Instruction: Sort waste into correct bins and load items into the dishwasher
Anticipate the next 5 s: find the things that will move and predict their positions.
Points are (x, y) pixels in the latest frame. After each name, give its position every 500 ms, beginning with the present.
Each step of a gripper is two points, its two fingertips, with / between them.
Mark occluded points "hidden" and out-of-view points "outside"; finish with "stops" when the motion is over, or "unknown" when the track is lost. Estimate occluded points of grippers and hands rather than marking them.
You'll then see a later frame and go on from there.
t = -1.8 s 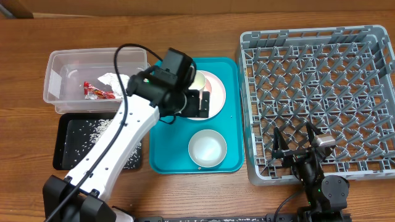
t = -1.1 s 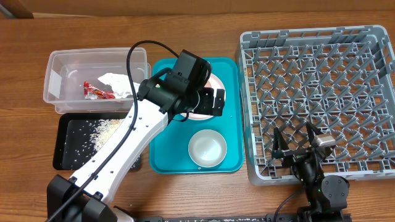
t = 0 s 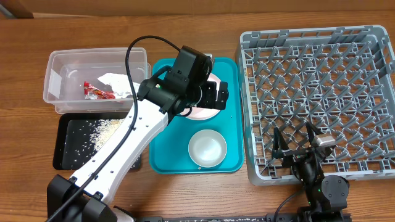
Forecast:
white bowl: (207, 148) (207, 148) (207, 148) (207, 148) (207, 148) (207, 148) (207, 148) (206, 147) (208, 142) (209, 139) (213, 138)
robot's left gripper: (197, 93)/(227, 95) (178, 110)/(209, 111) (186, 128)/(194, 129) (186, 132)/(192, 132) (184, 147)/(192, 147) (185, 146)/(194, 146) (186, 148)/(193, 148) (188, 151)/(188, 151) (190, 142)/(190, 142) (191, 140)/(192, 140) (196, 139)/(197, 139)
robot's right gripper: (276, 128)/(307, 123) (276, 128)/(307, 123) (274, 129)/(304, 123) (283, 130)/(313, 129) (278, 128)/(305, 124) (278, 134)/(301, 135) (274, 132)/(294, 135) (271, 132)/(291, 134) (247, 135)/(267, 131) (227, 140)/(245, 132) (224, 138)/(238, 132)

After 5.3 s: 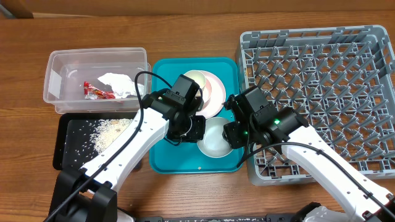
white bowl: (215, 137) (217, 136) (218, 131) (235, 105) (276, 56) (323, 31) (323, 41) (313, 47) (304, 50) (292, 64) (288, 67)
robot's left gripper: (200, 138)/(200, 138) (200, 139)/(200, 139) (202, 137)/(203, 137) (198, 125)/(215, 124) (194, 115)/(218, 110) (183, 110)/(209, 107) (174, 107)/(202, 105) stops
robot's right gripper: (225, 138)/(236, 134) (231, 135)/(235, 134) (236, 128)/(237, 128) (239, 103)/(239, 103) (286, 53)/(286, 53) (352, 33)/(352, 33) (337, 42)/(337, 42) (319, 50)/(323, 49) (318, 57)/(330, 53) (299, 74)/(320, 61) (287, 82)/(315, 67)

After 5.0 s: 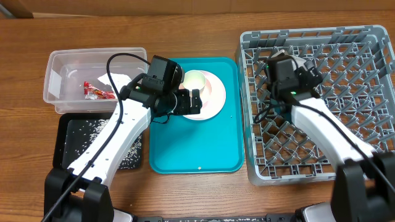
robot's left gripper: (173, 107)/(201, 104) (173, 107)/(201, 104) (173, 107)/(201, 104) (173, 107)/(201, 104) (173, 107)/(201, 104) (173, 107)/(201, 104) (173, 107)/(201, 104) (176, 94)/(203, 90) (167, 67)/(197, 59) (177, 74)/(187, 72) (182, 85)/(182, 85)
robot's right gripper: (287, 82)/(315, 67) (302, 64)/(311, 63) (297, 59)/(300, 59) (294, 74)/(297, 74) (300, 46)/(303, 46) (295, 62)/(298, 63) (293, 68)/(303, 70) (269, 94)/(281, 97) (273, 98)/(285, 102) (273, 101)/(285, 105) (274, 101)/(287, 105)

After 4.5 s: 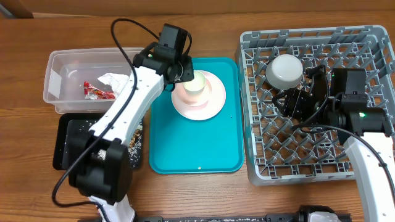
white cup: (194, 83) (193, 83) (198, 77) (211, 66) (231, 73) (247, 81) (250, 83) (248, 82) (246, 81) (248, 75) (262, 81)
robot's left gripper: (177, 74)/(187, 72) (182, 85)/(182, 85) (181, 76)/(181, 76) (202, 66)/(202, 66) (221, 68)/(221, 68) (235, 75)/(235, 75) (238, 76)/(238, 76) (237, 75)/(237, 75) (233, 80)/(233, 80) (216, 73)/(228, 74) (190, 72)/(206, 72)
robot's right gripper: (273, 101)/(285, 105) (274, 101)/(287, 105) (270, 97)/(290, 103) (251, 101)/(261, 92) (255, 106)/(254, 85) (257, 102)/(254, 81) (253, 97)/(250, 83) (247, 93)/(246, 83) (244, 91)/(244, 82) (244, 84)/(247, 77) (266, 87)/(281, 91)

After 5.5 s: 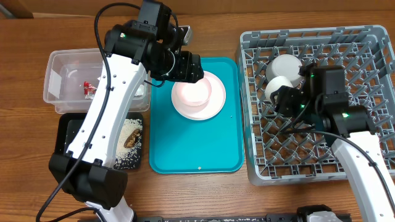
white cup: (279, 90) (274, 101) (272, 105) (267, 106) (264, 107) (265, 107) (266, 107) (266, 107) (266, 107) (266, 107) hidden
robot's left gripper: (181, 75)/(203, 75) (178, 76)/(201, 76) (177, 76)/(202, 76) (177, 76)/(202, 76) (175, 76)/(198, 77) (175, 76)/(198, 77) (175, 77)/(198, 77) (175, 77)/(198, 76) (175, 77)/(198, 76) (161, 73)/(185, 72) (110, 76)/(141, 64)
robot's right gripper: (273, 98)/(291, 103) (270, 107)/(288, 112) (266, 109)/(287, 115) (266, 107)/(288, 113) (275, 91)/(277, 92) (272, 101)/(273, 102) (273, 100)/(274, 100) (267, 94)/(269, 95) (277, 103)/(279, 103) (255, 88)/(268, 89) (202, 94)/(219, 90)

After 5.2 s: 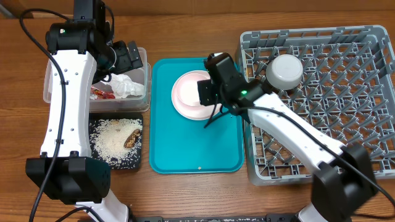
pink bowl: (194, 90) (194, 90) (194, 90) (194, 92) (227, 81) (287, 116) (328, 138) (330, 146) (327, 147) (320, 143) (309, 139)
robot's right gripper: (200, 89)/(217, 86) (201, 83)/(216, 81) (208, 91)/(214, 91) (211, 91)/(211, 91) (245, 74)/(245, 74) (323, 111)/(323, 111) (365, 131)/(365, 131) (356, 141)/(356, 140) (347, 130)/(347, 130) (330, 118)/(338, 117) (310, 105)/(327, 105)

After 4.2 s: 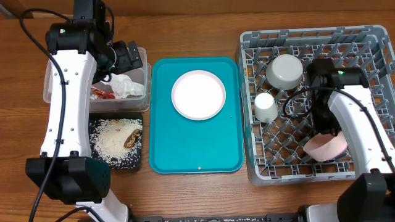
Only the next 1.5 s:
pink bowl: (326, 146) (315, 141) (305, 137) (294, 133)
robot's right gripper: (344, 128)/(345, 128) (324, 113)/(335, 112) (304, 94)/(323, 94) (259, 73)/(283, 78)

